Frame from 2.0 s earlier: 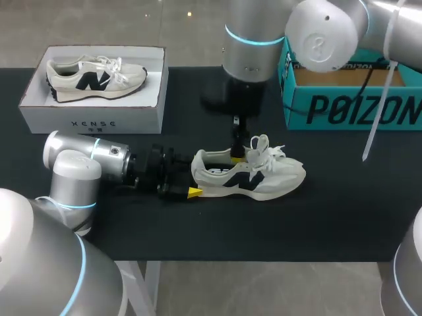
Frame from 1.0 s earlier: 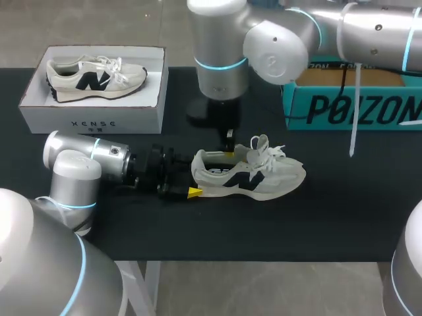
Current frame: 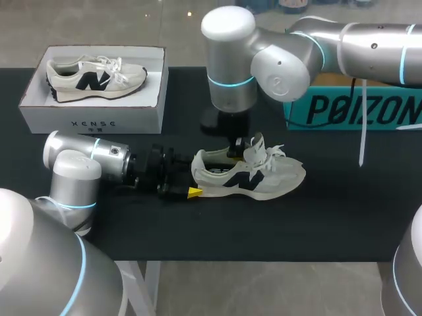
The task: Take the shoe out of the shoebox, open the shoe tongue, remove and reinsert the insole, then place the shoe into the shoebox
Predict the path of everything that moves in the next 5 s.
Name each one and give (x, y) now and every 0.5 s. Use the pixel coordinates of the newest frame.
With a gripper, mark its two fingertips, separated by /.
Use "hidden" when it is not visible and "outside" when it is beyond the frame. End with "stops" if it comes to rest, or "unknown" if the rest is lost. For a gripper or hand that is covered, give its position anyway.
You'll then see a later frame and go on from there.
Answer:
black insole: (248, 176) (248, 176) (248, 177) (248, 179) (248, 179) (248, 175) (250, 170) (249, 161) (231, 163) (212, 141) (211, 127)
robot's right gripper: (239, 160)/(239, 160) (238, 167)/(240, 159) (239, 175)/(241, 165) (239, 179)/(240, 175) (239, 175)/(239, 175) (240, 168)/(240, 168) (246, 158)/(246, 158) (252, 152)/(252, 151) (229, 153)/(229, 153) (205, 124)/(205, 124) (211, 116)/(211, 116)

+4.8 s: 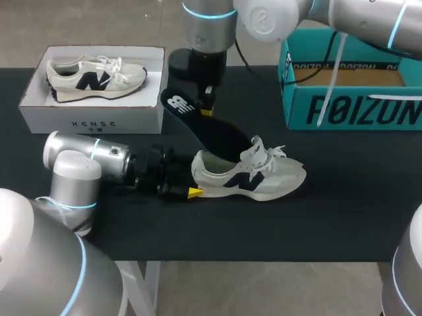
black insole: (209, 128) (213, 125) (213, 127) (212, 133) (211, 144) (212, 144) (212, 144) (212, 144) (211, 144) (210, 133) (218, 97)
robot's right gripper: (207, 115)/(207, 115) (214, 112)/(214, 112) (215, 118)/(215, 118) (214, 115)/(214, 115) (210, 131)/(210, 131) (212, 131)/(214, 129) (214, 133)/(219, 126) (211, 137)/(217, 129) (212, 135)/(213, 134) (210, 127)/(211, 126) (217, 88)/(217, 87)

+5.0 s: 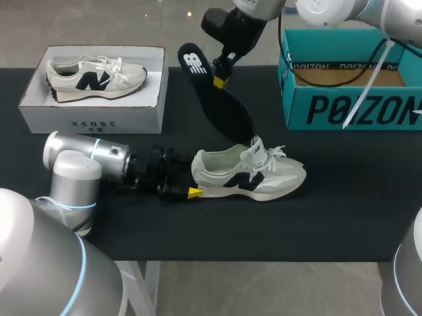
black insole: (218, 97) (239, 69) (238, 69) (243, 95) (255, 100) (276, 74) (285, 64) (291, 58) (293, 56) stops
robot's right gripper: (217, 88)/(217, 87) (238, 57)/(238, 56) (237, 57)/(238, 57) (238, 84)/(239, 84) (260, 95)/(260, 95) (282, 65)/(282, 65) (300, 40)/(300, 40) stops

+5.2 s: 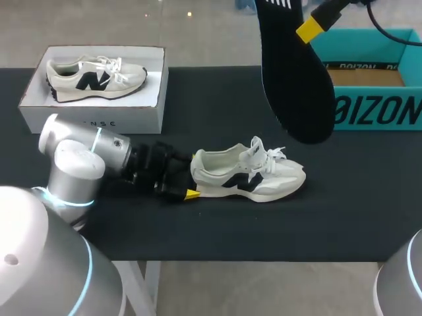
black insole: (293, 56) (293, 56) (293, 56) (293, 56) (293, 56) (299, 52) (319, 36) (301, 39) stops
robot's left gripper: (202, 169)/(198, 195) (187, 165)/(184, 192) (178, 154)/(173, 180) (184, 147)/(176, 173) (184, 143)/(176, 170) (185, 143)/(177, 169) (185, 143)/(177, 169) (185, 143)/(177, 169) (194, 134)/(186, 161) (218, 131)/(211, 159) (229, 141)/(225, 166)
robot's right gripper: (301, 39)/(302, 39) (301, 39)/(302, 39) (301, 39)/(302, 39) (301, 39)/(302, 39) (301, 39)/(302, 39) (303, 36)/(303, 36) (333, 16)/(334, 16) (311, 19)/(311, 19) stops

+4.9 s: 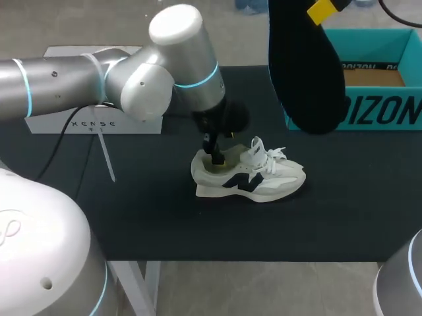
white sneaker: (247, 174) (245, 171) (243, 168) (238, 153) (247, 159) (243, 175) (245, 184) (249, 190) stops
robot's left gripper: (229, 140)/(224, 165) (229, 153)/(227, 162) (227, 157)/(226, 158) (224, 130)/(223, 131) (243, 125)/(242, 126) (251, 148)/(250, 148) (255, 159)/(254, 159) (259, 163)/(258, 163) (259, 166)/(258, 166) (275, 154)/(255, 155) (262, 116)/(233, 128)

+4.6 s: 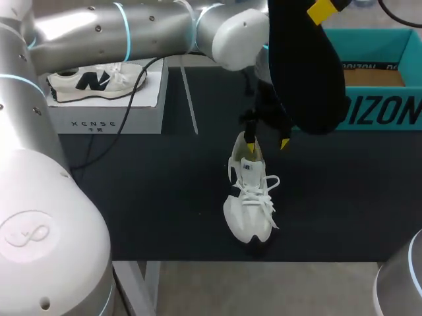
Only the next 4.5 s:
robot's left gripper: (277, 146)/(253, 150) (256, 113)/(227, 127) (233, 113)/(208, 135) (226, 109)/(209, 139) (223, 109)/(213, 142) (228, 122)/(220, 154) (223, 106)/(227, 134) (242, 95)/(243, 122) (246, 92)/(246, 119) (246, 92)/(246, 119)

